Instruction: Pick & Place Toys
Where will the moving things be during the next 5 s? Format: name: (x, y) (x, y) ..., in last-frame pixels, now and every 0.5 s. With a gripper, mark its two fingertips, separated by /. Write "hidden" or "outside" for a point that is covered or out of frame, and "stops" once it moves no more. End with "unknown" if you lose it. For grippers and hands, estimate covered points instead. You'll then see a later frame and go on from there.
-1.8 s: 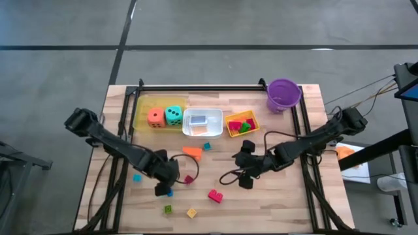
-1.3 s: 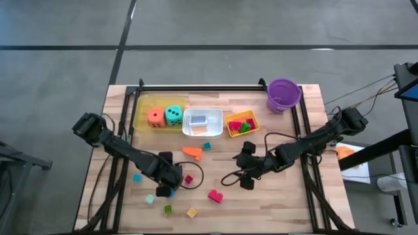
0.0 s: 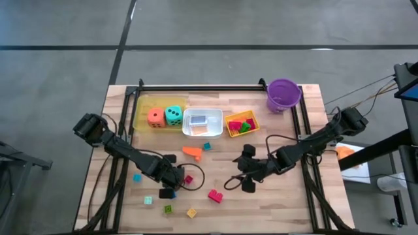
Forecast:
light green block: hidden hidden hidden hidden hidden (216, 158) (217, 157) (216, 158) (216, 159) (217, 164) (218, 168)
robot's left gripper: (175, 178)/(174, 181) (174, 173)/(173, 185) (172, 173)/(170, 183) (173, 178)/(173, 182) (208, 170)/(208, 174) (219, 157)/(219, 161) (220, 159)/(219, 162) (220, 160)/(219, 163) (220, 158)/(219, 165) (219, 156)/(215, 172) (211, 148)/(212, 166)
robot's right gripper: (232, 177)/(233, 162) (232, 178)/(233, 164) (232, 178)/(233, 164) (232, 181)/(231, 167) (227, 179)/(228, 164) (225, 171)/(229, 156) (215, 166)/(219, 153) (214, 165)/(216, 155) (214, 165)/(215, 159) (214, 166)/(216, 160) (215, 171)/(216, 164)

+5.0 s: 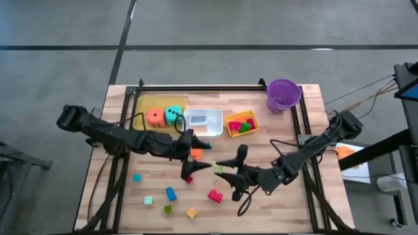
light green block: (218, 168) (225, 158) (234, 142) hidden hidden hidden hidden hidden (246, 117) stops
robot's left gripper: (211, 148)/(212, 166) (200, 147)/(203, 163) (189, 144)/(195, 158) (187, 144)/(194, 159) (187, 144)/(194, 158) (187, 143)/(194, 158) (187, 143)/(194, 158) (187, 143)/(194, 158) (187, 143)/(193, 158) (186, 144)/(193, 158) (186, 150)/(190, 168)
robot's right gripper: (215, 171)/(216, 164) (223, 161)/(225, 154) (234, 130)/(237, 126) (246, 115)/(250, 112) (247, 117)/(250, 115) (247, 119)/(250, 116) (245, 121)/(249, 117) (242, 122)/(250, 116) (243, 125)/(249, 117) (234, 170)/(237, 159) (223, 194)/(225, 182)

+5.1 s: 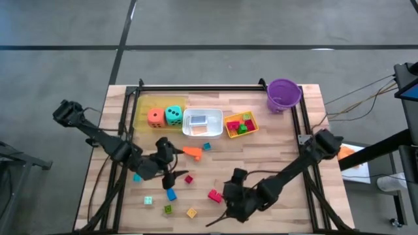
pink rectangular block: (216, 196) (216, 196) (216, 196) (216, 196) (216, 195) (217, 195) (218, 193) (229, 167) (244, 132) hidden hidden
robot's right gripper: (222, 195)/(224, 183) (219, 204)/(221, 192) (217, 205)/(218, 193) (216, 201)/(217, 189) (219, 197)/(220, 186) (220, 191)/(220, 190) (220, 190)/(220, 189) (231, 162)/(231, 162) (246, 129)/(247, 129) (249, 117)/(250, 117) (250, 119)/(251, 119)

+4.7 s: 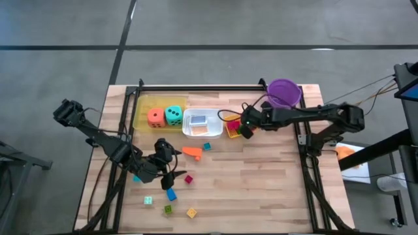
robot's left gripper: (182, 153)/(186, 171) (182, 153)/(186, 171) (182, 153)/(186, 171) (182, 153)/(186, 171) (182, 153)/(186, 171) (182, 153)/(186, 171) (182, 153)/(186, 171) (179, 154)/(183, 171) (174, 151)/(179, 169) stops
robot's right gripper: (250, 118)/(250, 118) (251, 118)/(251, 118) (250, 121)/(250, 121) (250, 122)/(250, 122) (249, 124)/(251, 121) (248, 123)/(252, 117) (234, 143)/(235, 134) (218, 157)/(216, 149) (209, 155)/(207, 148) (210, 152)/(208, 145) (209, 148)/(209, 148)

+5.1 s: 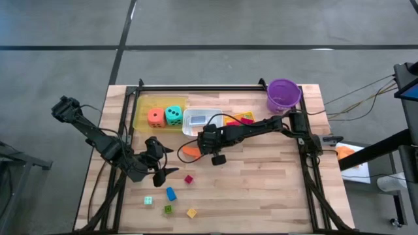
robot's right gripper: (209, 148)/(209, 148) (215, 152)/(214, 147) (214, 163)/(212, 156) (213, 155)/(211, 148) (214, 155)/(212, 148) (215, 154)/(214, 147) (214, 153)/(213, 149) (217, 148)/(217, 143) (233, 133)/(233, 128) stops

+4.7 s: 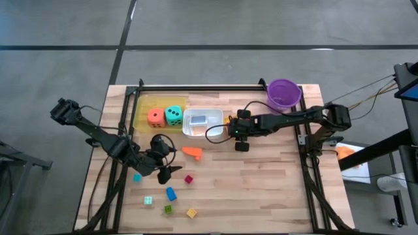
robot's left gripper: (177, 151)/(182, 167) (177, 151)/(182, 167) (177, 151)/(182, 167) (177, 151)/(182, 167) (177, 152)/(182, 168) (178, 152)/(183, 168) (182, 159)/(183, 177) (186, 166)/(183, 183) (192, 169)/(186, 185) (192, 172)/(185, 187) (193, 173)/(190, 183)
robot's right gripper: (234, 133)/(235, 128) (234, 135)/(235, 127) (234, 135)/(235, 128) (234, 135)/(235, 127) (234, 133)/(235, 126) (231, 144)/(233, 136) (234, 154)/(237, 146) (236, 155)/(239, 147) (240, 162)/(243, 153) (247, 161)/(250, 152) (246, 161)/(248, 153)

